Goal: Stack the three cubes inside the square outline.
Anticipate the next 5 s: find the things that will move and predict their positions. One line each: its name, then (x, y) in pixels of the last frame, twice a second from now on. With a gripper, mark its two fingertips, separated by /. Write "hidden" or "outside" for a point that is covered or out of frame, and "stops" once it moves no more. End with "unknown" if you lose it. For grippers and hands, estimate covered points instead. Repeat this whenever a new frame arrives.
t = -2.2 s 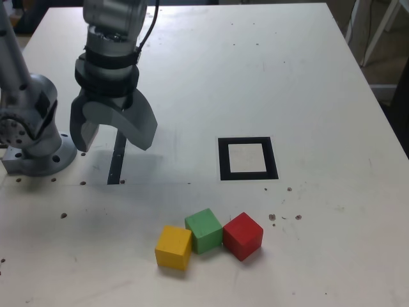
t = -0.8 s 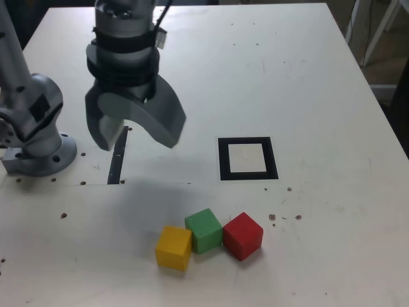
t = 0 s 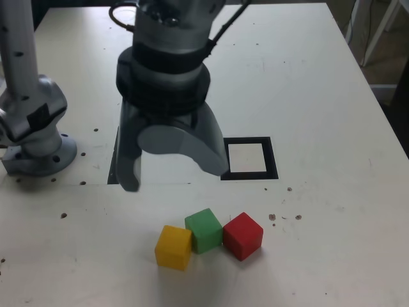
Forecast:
green cube: (204, 231) (204, 231) (204, 231) (204, 231) (204, 231) (204, 231) (204, 231) (200, 226) (197, 222) stops
gripper: (213, 179)/(137, 173) (243, 201)/(174, 215) (264, 234)/(197, 251) (283, 244)/(228, 270) (273, 223)/(222, 247) (271, 226)/(222, 252) (270, 227)/(226, 254) (259, 230)/(219, 253) (243, 231)/(213, 247) (247, 240)/(219, 254) (248, 243)/(228, 253)

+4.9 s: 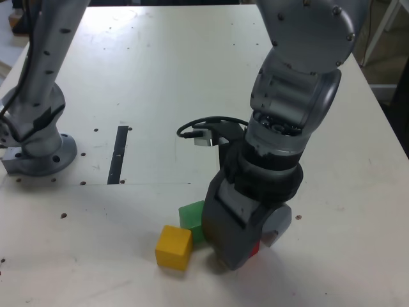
red cube: (240, 242) (251, 230) (236, 178) (229, 145) (236, 142) (241, 146) (244, 151) stops
gripper: (248, 243)/(228, 253) (258, 231)/(238, 239) (252, 179)/(231, 180) (234, 150)/(215, 149) (249, 147)/(230, 145) (246, 153)/(228, 149) (252, 158)/(234, 154) (262, 159)/(234, 152) (285, 162)/(231, 148) (262, 144)/(202, 122) (217, 171)/(161, 139)

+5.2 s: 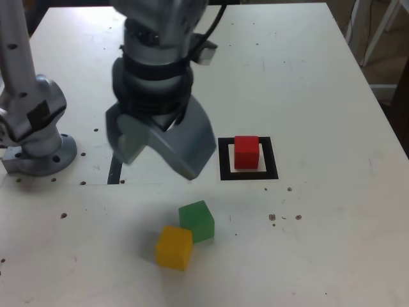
yellow cube: (174, 248) (174, 248) (174, 248) hidden (174, 248) (174, 248) (173, 248) (158, 242) (155, 228) (172, 181) (225, 132)
gripper: (197, 185)/(139, 153) (164, 237)/(95, 201) (163, 301)/(95, 263) (185, 286)/(121, 254) (201, 275)/(142, 246) (187, 266)/(141, 243) (190, 271)/(148, 250) (172, 258)/(144, 245) (163, 244)/(143, 234) (176, 195)/(154, 186) (245, 136)/(222, 134)

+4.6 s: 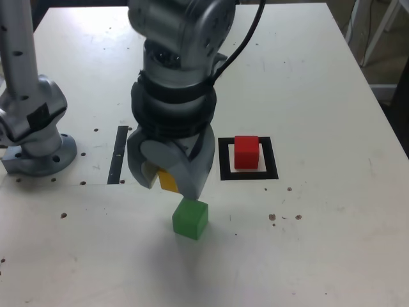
yellow cube: (175, 171) (238, 122) (247, 123) (247, 128) (248, 132) stops
green cube: (190, 218) (190, 218) (190, 218) (190, 218) (190, 218) (190, 218) (190, 218) (190, 218) (190, 218) (190, 218) (186, 195)
gripper: (185, 187)/(164, 178) (248, 133)/(227, 131) (255, 133)/(235, 131) (254, 138)/(233, 136) (282, 144)/(235, 139) (285, 137)/(227, 130) (258, 157)/(195, 142) (233, 221)/(174, 200) (216, 228)/(172, 211) (201, 233)/(174, 222) (183, 221)/(167, 215)

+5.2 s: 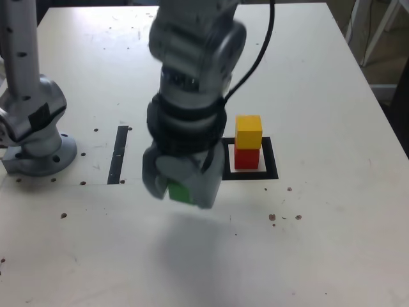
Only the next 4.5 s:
green cube: (185, 184) (217, 113) (227, 111) (238, 110) (247, 109) (246, 112) stops
gripper: (190, 197)/(173, 191) (225, 126)/(206, 123) (249, 107)/(231, 106) (252, 117)/(235, 116) (254, 122)/(233, 119) (265, 124)/(232, 121) (283, 120)/(228, 115) (263, 78)/(193, 77) (163, 81)/(97, 76) (120, 103)/(61, 101)

